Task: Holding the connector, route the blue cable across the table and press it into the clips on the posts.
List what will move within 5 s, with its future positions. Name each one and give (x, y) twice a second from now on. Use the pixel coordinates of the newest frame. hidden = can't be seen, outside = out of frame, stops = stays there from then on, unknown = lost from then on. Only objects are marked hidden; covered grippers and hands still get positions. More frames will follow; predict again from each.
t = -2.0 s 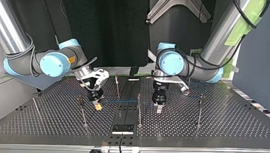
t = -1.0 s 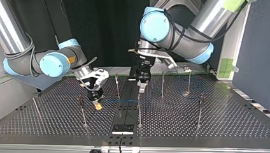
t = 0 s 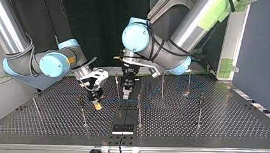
blue cable with connector: (165, 88) (164, 88) (163, 88) (163, 88) (163, 88) (162, 87) (161, 86) (160, 85) (159, 83) stops
robot's left gripper: (125, 95) (125, 105) (125, 109) (128, 110) (124, 106) (126, 95) (127, 86) (128, 78) (127, 71) (124, 76) (124, 77)
robot's right gripper: (101, 103) (101, 103) (101, 103) (100, 103) (100, 103) (100, 101) (103, 90) (104, 81) (103, 76) (104, 74) (102, 75)

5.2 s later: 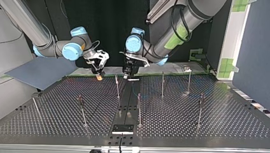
blue cable with connector: (158, 83) (157, 84) (156, 85) (154, 85) stops
robot's left gripper: (125, 78) (126, 83) (128, 90) (129, 90) (124, 82) (122, 71) (109, 68) (108, 72) (104, 78) (104, 72) (103, 74)
robot's right gripper: (101, 75) (98, 78) (94, 81) (92, 82) (92, 81) (91, 81) (91, 81) (90, 81) stops

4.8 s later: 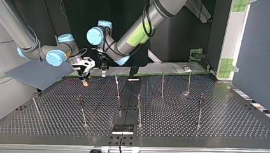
blue cable with connector: (153, 85) (153, 85) (152, 85) (152, 85) (152, 85) (152, 85) (152, 85) (152, 85) (151, 85) (150, 85) (147, 85)
robot's left gripper: (103, 74) (103, 75) (101, 76) (107, 71) (103, 70) (101, 74) (104, 82) (104, 83) (104, 82) (104, 83) (105, 85)
robot's right gripper: (88, 81) (90, 79) (88, 80) (87, 81) (87, 81) (87, 81) (87, 81) (87, 81) (87, 82) (85, 84) (78, 89)

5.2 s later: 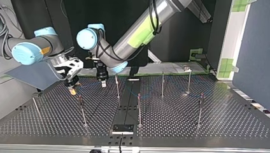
blue cable with connector: (146, 85) (144, 85) (142, 86) (141, 87) stops
robot's left gripper: (104, 86) (95, 94) (96, 96) (93, 101) (93, 104) (90, 96) (90, 99) (92, 106) (95, 108) (94, 100) (94, 92)
robot's right gripper: (77, 89) (75, 89) (69, 92) (64, 95) (62, 99) (65, 96) (63, 97) (63, 99) (65, 98) stops

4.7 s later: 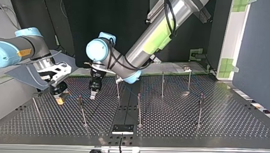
robot's left gripper: (92, 95) (94, 87) (92, 83) (104, 87) (116, 86) (124, 81) (136, 78) (140, 72) (145, 64) (150, 55) (155, 45)

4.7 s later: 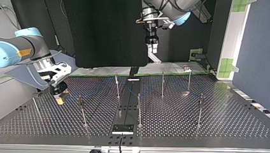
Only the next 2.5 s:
robot's left gripper: (152, 52) (157, 42) (161, 35) stops

